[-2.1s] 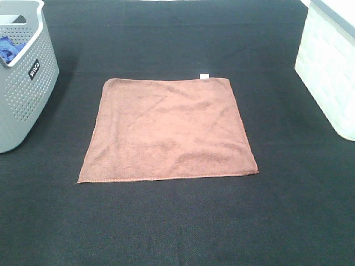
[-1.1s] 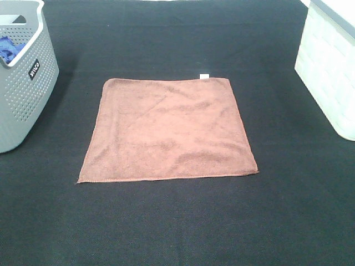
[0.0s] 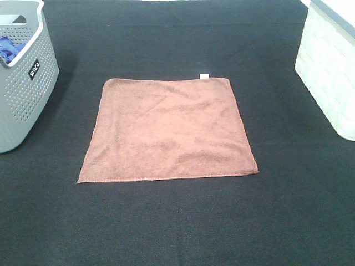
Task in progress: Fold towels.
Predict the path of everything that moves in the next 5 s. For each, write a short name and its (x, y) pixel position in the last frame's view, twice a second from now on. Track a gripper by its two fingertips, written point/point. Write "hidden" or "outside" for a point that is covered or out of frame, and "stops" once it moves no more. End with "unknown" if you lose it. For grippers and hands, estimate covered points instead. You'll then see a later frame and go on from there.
left gripper: outside outside outside outside outside outside (20, 139)/(4, 154) (65, 153)/(32, 170) (88, 151)/(60, 168) (105, 150)/(77, 163) (128, 146)/(100, 158)
right gripper: outside outside outside outside outside outside (323, 118)/(351, 128) (295, 122)/(329, 130) (259, 129)/(288, 138) (248, 134)/(275, 143) (237, 141)/(262, 151)

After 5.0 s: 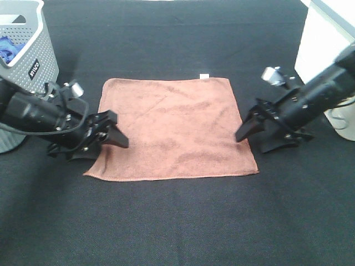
orange towel: (170, 132) (174, 132) (172, 144) (169, 150) (167, 132) (165, 118) (165, 119) (165, 119) (165, 119) (162, 116) (151, 108)
left gripper: (128, 146)/(100, 158) (125, 157)/(115, 162) (109, 178)/(105, 181) (96, 180)/(93, 183) (104, 135)/(100, 137) (113, 103)/(111, 105) (126, 97)/(105, 103) (121, 105)/(90, 112) (119, 115)/(88, 122) (106, 109)/(103, 111) (95, 79)/(91, 81)
right gripper: (237, 141)/(262, 151) (236, 152)/(245, 156) (247, 168)/(250, 170) (253, 166)/(256, 168) (241, 121)/(244, 123) (232, 101)/(235, 103) (219, 97)/(242, 105) (216, 105)/(247, 116) stops

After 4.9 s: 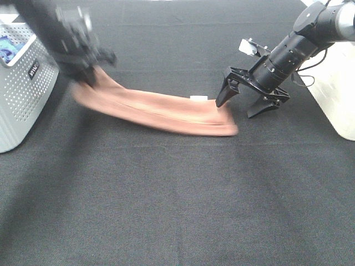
orange towel: (154, 109) (135, 104) (161, 115) (163, 115) stops
left gripper: (95, 84)/(91, 85) (100, 57)/(97, 58) (175, 99)/(172, 100) (205, 84)/(179, 89) (178, 48)/(149, 54) (131, 28)/(104, 35) (131, 30)/(104, 36) (128, 28)/(101, 34) outside outside outside
right gripper: (217, 106)/(248, 117) (217, 106)/(248, 117) (217, 108)/(247, 119) (215, 106)/(245, 118) (186, 86)/(215, 105) (141, 78)/(164, 104) (160, 101)/(181, 125) (187, 98)/(212, 117) (221, 63)/(257, 73) outside outside

